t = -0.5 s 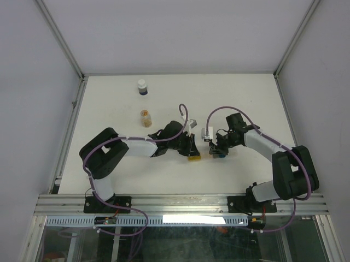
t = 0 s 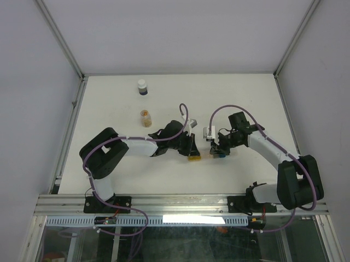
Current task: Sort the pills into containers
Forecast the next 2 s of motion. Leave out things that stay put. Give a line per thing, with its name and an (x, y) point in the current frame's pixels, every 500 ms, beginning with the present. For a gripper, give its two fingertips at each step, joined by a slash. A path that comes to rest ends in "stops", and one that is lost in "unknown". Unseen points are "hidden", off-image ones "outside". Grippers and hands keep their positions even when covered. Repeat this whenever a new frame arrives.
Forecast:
robot's left gripper: (199, 155)/(200, 155) (198, 151)/(202, 152) (164, 100)/(178, 109) (138, 84)/(156, 95) (140, 89)/(158, 99)
robot's right gripper: (210, 153)/(210, 152) (211, 155)/(210, 149) (222, 120)/(236, 104) (240, 89)/(264, 82) (244, 88)/(269, 83)

